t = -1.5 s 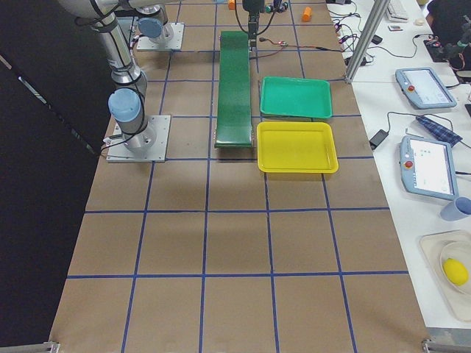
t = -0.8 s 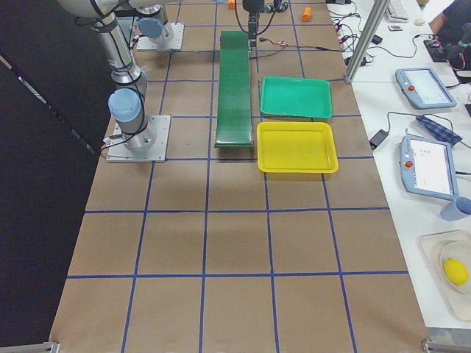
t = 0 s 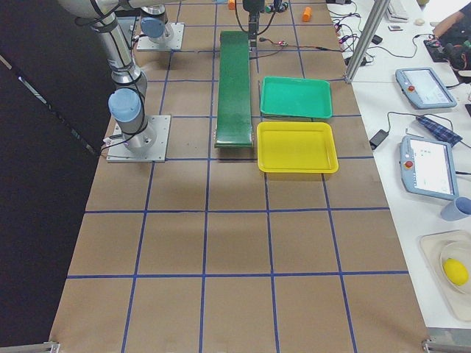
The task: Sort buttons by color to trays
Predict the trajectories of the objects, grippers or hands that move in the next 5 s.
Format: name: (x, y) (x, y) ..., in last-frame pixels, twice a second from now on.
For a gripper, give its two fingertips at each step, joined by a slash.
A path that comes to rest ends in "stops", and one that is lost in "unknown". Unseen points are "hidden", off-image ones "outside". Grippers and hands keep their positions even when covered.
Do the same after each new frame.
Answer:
plain orange cylinder: (306, 14) (306, 14) (306, 14) (306, 14) (306, 14) (306, 14) (306, 14) (296, 13) (283, 12) (270, 16) (258, 25)
robot's left gripper: outside/(274, 2) outside/(296, 5) (308, 2)/(305, 10) (309, 8)/(306, 16) (309, 11)/(306, 18) (309, 13)/(306, 20) (308, 15)/(305, 22) (307, 16)/(304, 23) (290, 12)/(290, 18) (257, 17)/(258, 24) (241, 29)/(241, 37)

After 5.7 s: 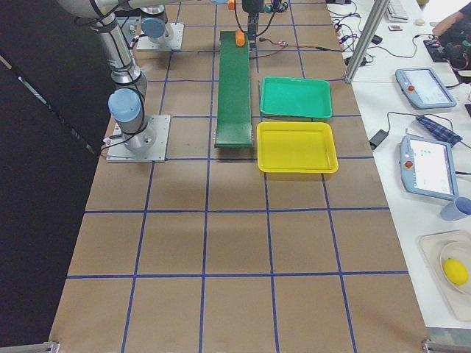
plain orange cylinder: (240, 38) (238, 40) (235, 42) (235, 44) (235, 46) (236, 48) (236, 50) (236, 52) (236, 54) (236, 57) (236, 59)
orange cylinder with white print: (231, 4) (231, 4) (231, 4) (231, 3) (231, 3) (231, 2) hidden hidden hidden (235, 38) (235, 40)
robot's left gripper: (251, 17)/(253, 25) outside/(257, 3) outside (235, 1)/(235, 7) (234, 3)/(234, 9) (236, 4)/(234, 10) (244, 1)/(242, 6) (246, 16)/(245, 23) (243, 30)/(243, 37) (248, 18)/(248, 26) outside/(256, 5)

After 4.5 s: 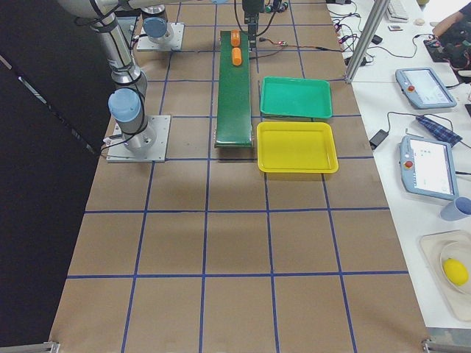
plain orange cylinder: (236, 57) (236, 59) (236, 61) (236, 63) (236, 66) (236, 68) (236, 71) (236, 73) (236, 76) (235, 79) (235, 81)
orange cylinder with white print: (235, 38) (235, 40) (236, 42) (237, 44) (237, 47) (237, 49) (237, 51) (236, 53) (236, 56) (235, 58) (234, 60)
yellow push button: (268, 8) (268, 8) (268, 8) (268, 8) (268, 8) (268, 7) hidden hidden hidden (239, 40) (239, 42)
robot's left gripper: (248, 18)/(248, 26) outside/(256, 5) outside/(256, 2) (256, 3)/(254, 9) (253, 9)/(251, 15) (250, 9)/(249, 13) (249, 7)/(248, 12) (245, 21)/(245, 25) (240, 34)/(239, 39) (250, 19)/(250, 27) (271, 1)/(269, 8)

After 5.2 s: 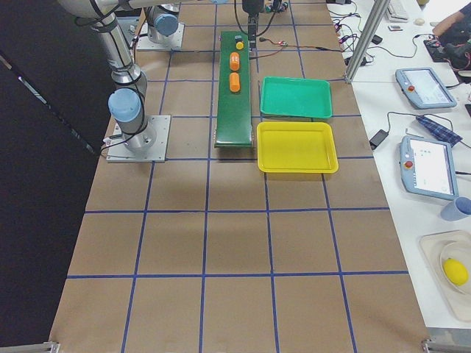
plain orange cylinder: (235, 82) (234, 85) (234, 88) (234, 90) (234, 93) (234, 96) (234, 99) (234, 101) (234, 104) (234, 107) (234, 109)
orange cylinder with white print: (234, 61) (234, 64) (234, 66) (234, 68) (234, 71) (234, 73) (234, 76) (234, 78) (234, 80) (234, 83) (233, 86)
yellow push button: (239, 43) (239, 45) (239, 47) (239, 50) (239, 52) (239, 54) (239, 56) (239, 58) (239, 60) (239, 63) (239, 65)
yellow push button: (269, 7) (269, 7) (269, 7) (269, 7) (268, 7) (268, 7) (268, 7) hidden hidden hidden (238, 36)
robot's left gripper: outside/(271, 6) (274, 3)/(267, 8) (269, 8)/(262, 12) (265, 11)/(259, 15) (267, 7)/(261, 11) (267, 9)/(260, 13) (267, 12)/(259, 15) (268, 10)/(261, 13) (258, 10)/(255, 14) (242, 22)/(242, 28) (237, 35)/(239, 41)

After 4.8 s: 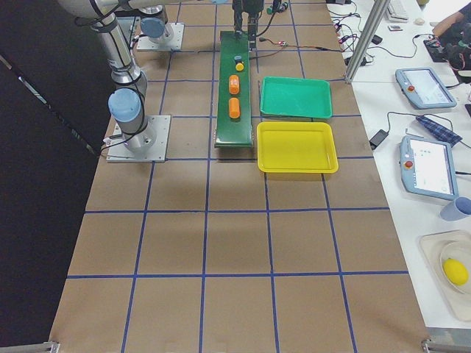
plain orange cylinder: (234, 108) (234, 111) (234, 114) (234, 116) (234, 119) (234, 122) (234, 124) (234, 127) (234, 130) (234, 134) (234, 137)
orange cylinder with white print: (233, 85) (233, 87) (233, 89) (233, 92) (233, 94) (233, 97) (233, 99) (233, 102) (233, 105) (233, 108) (233, 111)
yellow push button: (239, 64) (239, 66) (239, 68) (239, 70) (239, 73) (239, 75) (239, 77) (239, 79) (239, 82) (239, 85) (239, 87)
yellow push button: (238, 35) (238, 37) (238, 39) (238, 42) (238, 43) (238, 45) (238, 47) (238, 50) (238, 52) (238, 54) (238, 56)
green push button: (272, 9) (272, 9) (272, 9) (272, 9) (272, 9) (272, 9) (270, 8) (269, 7) (267, 7) (256, 17) (246, 26)
robot's left gripper: (237, 32)/(238, 38) (239, 32)/(241, 40) (260, 11)/(260, 18) (274, 2)/(270, 9) (275, 7)/(269, 12) (276, 8)/(270, 13) (277, 9)/(270, 14) (276, 11)/(269, 16) (270, 12)/(265, 16) (255, 14)/(253, 18) (243, 25)/(243, 31)

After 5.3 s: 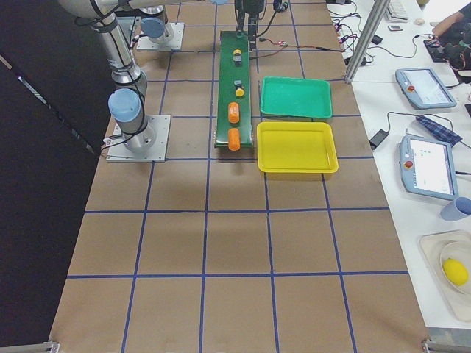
plain orange cylinder: (234, 139) (241, 167) (243, 171) (244, 172) (245, 173) stops
orange cylinder with white print: (233, 113) (233, 115) (233, 118) (233, 121) (233, 124) (233, 127) (233, 130) (233, 134) (233, 136) (239, 146) (246, 158)
yellow push button: (239, 89) (239, 92) (239, 94) (239, 97) (239, 100) (239, 102) (239, 105) (239, 108) (239, 111) (239, 114) (240, 117)
green push button: (239, 32) (238, 37) (238, 39) (238, 41) (238, 43) hidden hidden hidden hidden hidden hidden
green push button: (283, 7) (283, 7) (283, 7) (283, 7) (283, 7) (280, 6) (276, 6) (270, 8) (248, 19) (242, 26) (239, 32)
robot's left gripper: (241, 31)/(241, 37) (248, 23)/(248, 31) (268, 6)/(266, 14) outside/(282, 5) (288, 4)/(281, 10) (285, 10)/(277, 15) (284, 12)/(277, 16) (273, 9)/(270, 13) (247, 17)/(247, 23) (238, 28)/(239, 36) (242, 27)/(243, 36)
robot's right gripper: (255, 35)/(253, 49) (255, 35)/(253, 49) (255, 35)/(253, 49) (255, 35)/(253, 49) (252, 41)/(250, 54) (241, 60)/(239, 72) (233, 78)/(234, 90) (229, 91)/(235, 102) (230, 106)/(243, 116) (233, 111)/(250, 117) (234, 119)/(252, 122)

